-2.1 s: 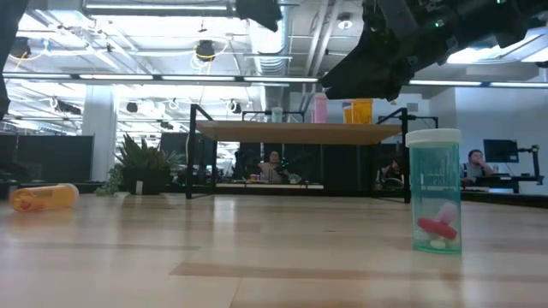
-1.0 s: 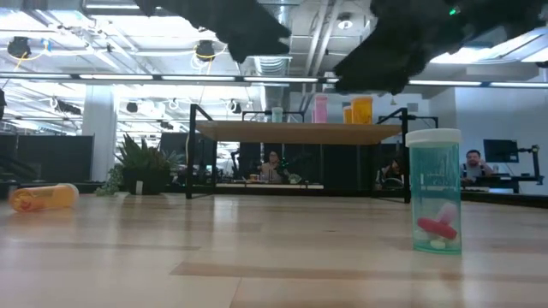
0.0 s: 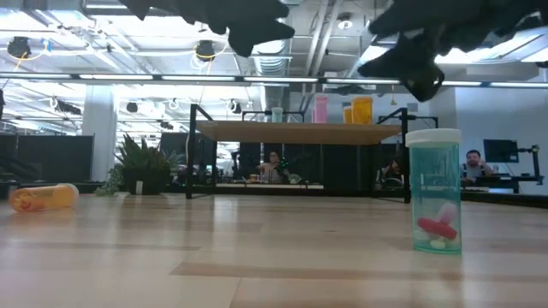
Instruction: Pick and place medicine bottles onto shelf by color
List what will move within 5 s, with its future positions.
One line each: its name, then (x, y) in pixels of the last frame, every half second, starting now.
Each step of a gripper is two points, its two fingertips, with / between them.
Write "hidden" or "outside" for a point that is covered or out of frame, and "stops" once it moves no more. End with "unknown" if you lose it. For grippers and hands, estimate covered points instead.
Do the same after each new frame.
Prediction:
green pill bottle with white cap: (435, 192) (435, 192) (435, 192) (435, 192) (435, 192) (434, 191) (432, 191) (357, 134) (293, 78) (278, 74) (278, 98)
robot's left gripper: (293, 32)/(288, 14) (293, 22)/(286, 1) (292, 24)/(285, 3) (295, 29)/(288, 10) (295, 33)/(288, 14) (295, 34)/(287, 15) (295, 34)/(287, 16) (246, 48)/(244, 39) (193, 7)/outside stops
robot's right gripper: (371, 34)/(362, 75) (382, 1)/(367, 50) (399, 41)/(381, 85) (418, 52)/(391, 101) (442, 86)/(406, 125) (443, 125)/(409, 154) (434, 134)/(416, 149) (378, 123)/(370, 135) (293, 47)/(295, 57) (277, 48)/(282, 53) (272, 81)/(278, 86)

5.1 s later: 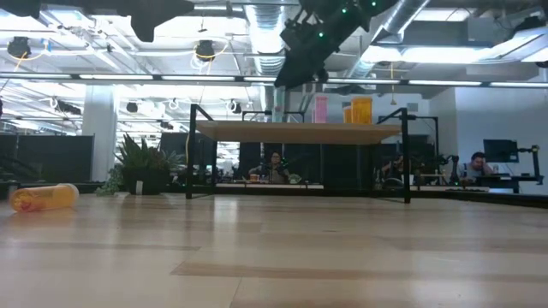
green pill bottle with white cap: (279, 104) (279, 114) stops
robot's left gripper: (195, 6)/outside (195, 1)/outside (195, 0)/outside outside outside outside outside outside outside outside outside
robot's right gripper: (275, 85)/(281, 89) (272, 97)/(279, 101) (270, 97)/(277, 102) (270, 97)/(277, 101) (270, 97)/(277, 102) (275, 91)/(285, 98) (331, 19)/(335, 35) outside outside outside outside

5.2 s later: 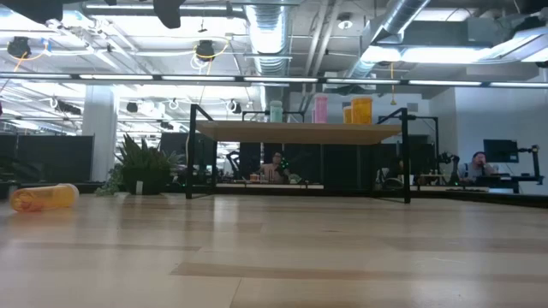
robot's left gripper: outside outside (177, 47)/(175, 26) (84, 77)/(72, 57) (21, 103)/outside outside outside outside outside outside outside
robot's right gripper: outside outside outside/(536, 28) outside/(367, 7) (347, 14)/(335, 37) (337, 22)/(327, 42) (337, 23)/(327, 42) (337, 24)/(328, 42) (337, 25)/(328, 43) (341, 38)/(332, 54) (340, 38)/(332, 54)

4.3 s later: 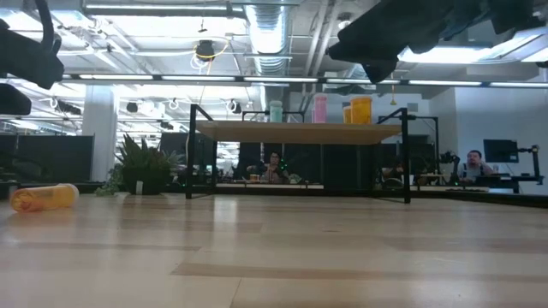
small orange pill bottle: hidden hidden hidden (153, 50) (183, 73) (213, 96) (232, 110) stops
robot's left gripper: outside outside (52, 70)/(44, 59) (163, 38)/(163, 30) (235, 59)/(236, 54) (231, 103)/(234, 100) (231, 106)/(234, 104) (234, 107)/(236, 105) stops
robot's right gripper: (341, 39)/(333, 55) (341, 38)/(332, 54) (340, 38)/(332, 54) (341, 38)/(332, 54) (345, 38)/(336, 55) (358, 34)/(347, 52) stops

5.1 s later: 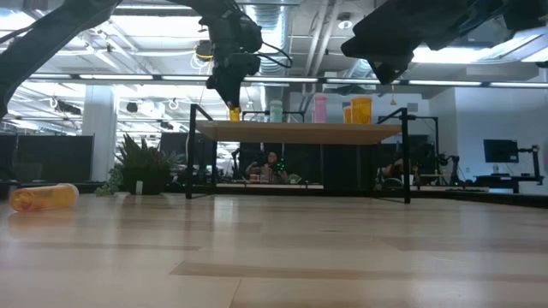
robot's left gripper: (232, 110)/(235, 108) (227, 115)/(230, 113) (229, 120)/(232, 118) (228, 121)/(233, 118) (228, 121)/(234, 117) (233, 103)/(241, 97) (235, 57)/(239, 48) (204, 15)/outside (111, 85)/(105, 61) (65, 120)/(40, 96) (11, 105)/outside
robot's right gripper: (357, 34)/(346, 53) (357, 34)/(346, 53) (356, 35)/(346, 53) (356, 34)/(346, 53) (356, 33)/(345, 51) (355, 32)/(345, 51) (358, 38)/(347, 56) (358, 38)/(348, 56) (349, 39)/(340, 56) (337, 47)/(331, 63) (321, 60)/(319, 73)

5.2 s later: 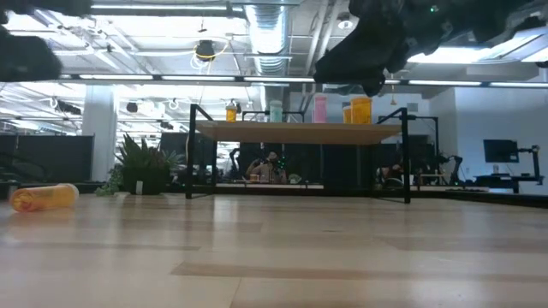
robot's left gripper: outside outside outside outside outside outside outside outside outside outside (14, 72)/outside
robot's right gripper: (317, 68)/(316, 79) (310, 80)/(311, 89) (311, 76)/(311, 86) stops

